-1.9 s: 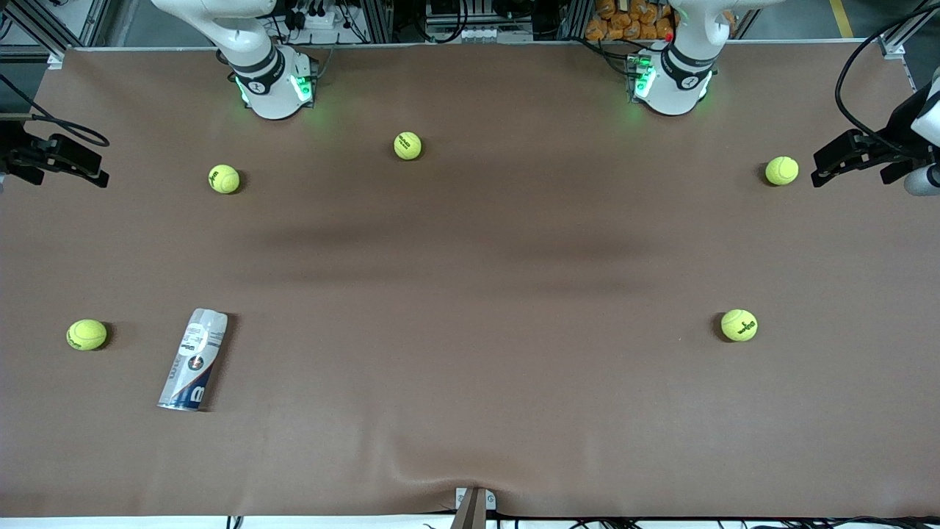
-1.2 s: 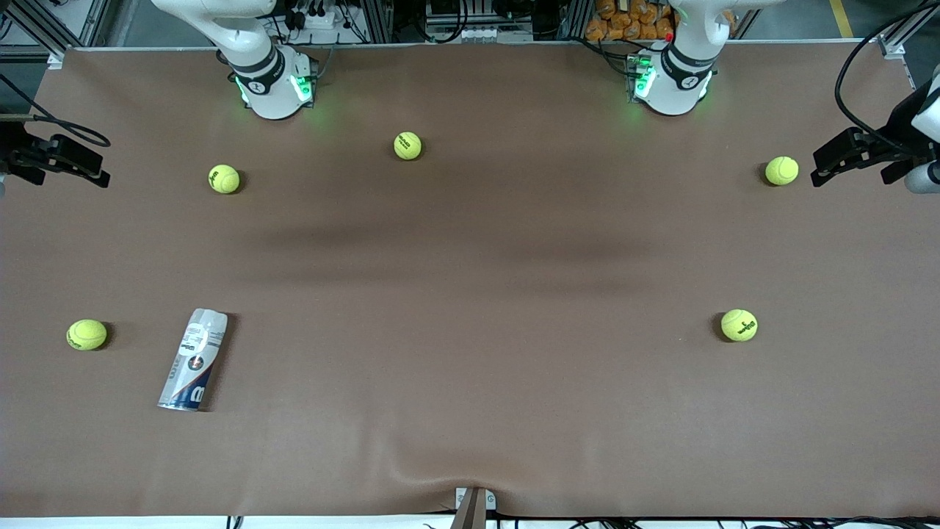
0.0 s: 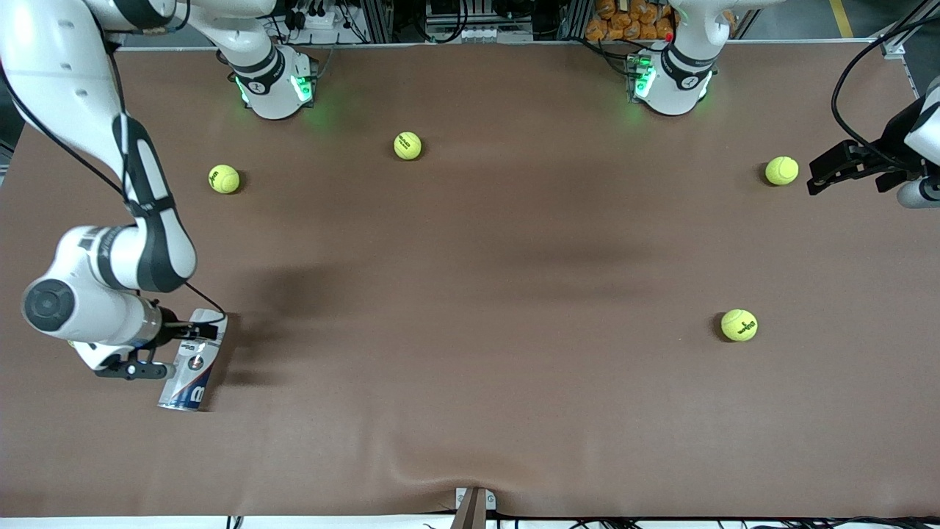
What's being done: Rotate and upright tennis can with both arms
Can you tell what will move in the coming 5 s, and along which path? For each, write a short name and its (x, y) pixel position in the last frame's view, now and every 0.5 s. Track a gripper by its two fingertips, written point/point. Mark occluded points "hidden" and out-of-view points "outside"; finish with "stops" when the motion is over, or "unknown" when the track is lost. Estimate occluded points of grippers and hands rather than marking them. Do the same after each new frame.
white and blue tennis ball can: (194, 360) (229, 361) (263, 362) (298, 363) (365, 337) (434, 309) (478, 296) (479, 298) (478, 291) stops
robot's left gripper: (812, 190)/(875, 187) (812, 191)/(875, 188) (826, 192)/(890, 187) (828, 192)/(892, 187) (827, 192)/(890, 187) (820, 191)/(882, 187) (819, 189)/(882, 184) (819, 189)/(881, 185) (776, 211)/(831, 209) (695, 252)/(734, 252) (631, 276)/(656, 269)
robot's right gripper: (170, 336)/(211, 337) (181, 346)/(216, 349) (185, 363)/(207, 361) (273, 354)/(292, 341) (419, 320)/(425, 298) (471, 302)/(467, 279) (469, 314)/(463, 281) (468, 309)/(464, 274) (424, 301)/(431, 262) (283, 344)/(317, 304) (141, 319)/(196, 295)

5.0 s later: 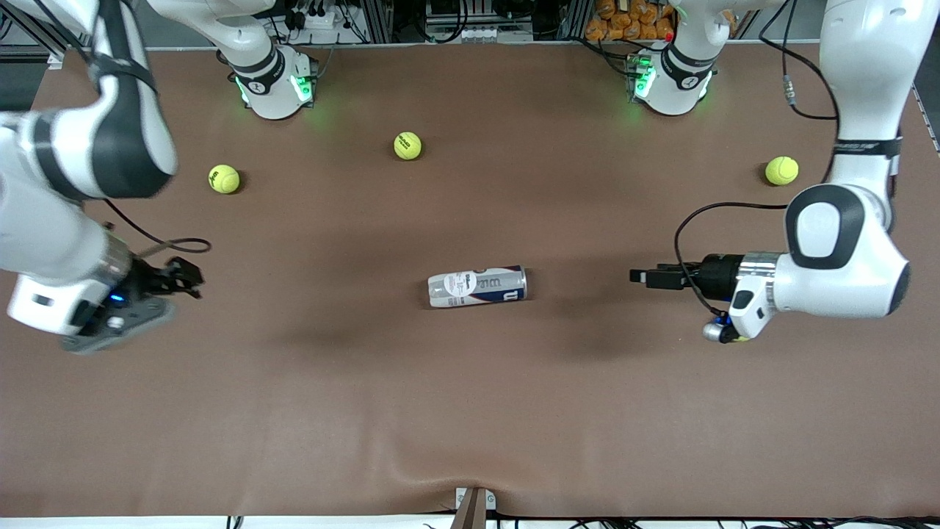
white and blue tennis ball can: (477, 287) (477, 289) (477, 290) (477, 291) (477, 291) (477, 291) (483, 289) (508, 278) (532, 267) (558, 257) (582, 250)
robot's left gripper: (630, 276)/(655, 269) (587, 283)/(601, 273) (558, 287)/(565, 280) (539, 292)/(544, 287) (531, 289)/(537, 286) (517, 292)/(520, 289) (507, 296)/(507, 296) (518, 294)/(519, 294) (545, 277)/(546, 277) (565, 260)/(566, 259) (581, 248)/(583, 248)
robot's right gripper: (138, 317)/(194, 294) (73, 254)/(136, 249) (46, 220)/(107, 219) (42, 202)/(103, 203) (28, 196)/(86, 199) (24, 196)/(84, 199) (28, 197)/(87, 200) stops

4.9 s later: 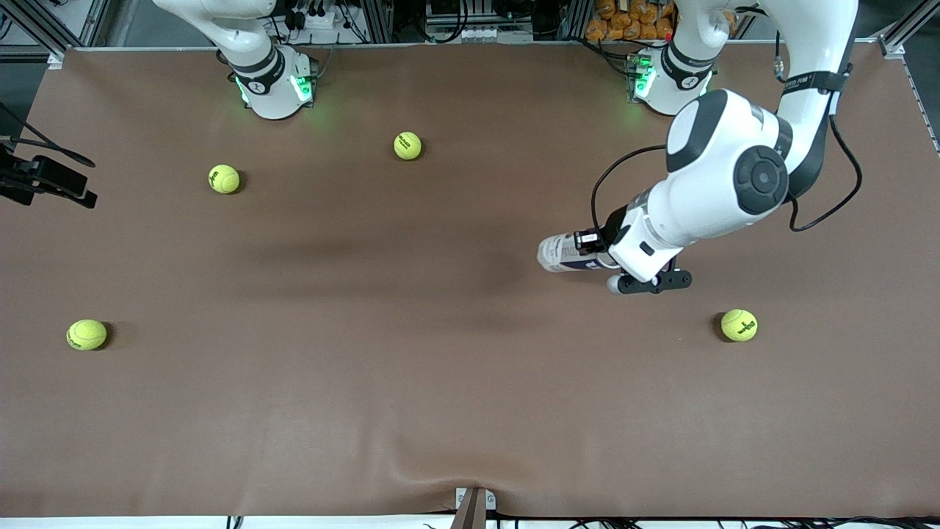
white and blue tennis ball can: (583, 251) (576, 240) (544, 232) (514, 230) (496, 227) (486, 224) stops
robot's left gripper: (580, 250)/(581, 250) (575, 238)/(577, 238) (535, 226)/(537, 226) (502, 228)/(504, 227) (485, 224)/(486, 223) (471, 226)/(472, 225) (460, 231)/(474, 223) (451, 224)/(491, 203) (487, 205)/(531, 182) (615, 206)/(669, 184) (766, 204)/(829, 192)

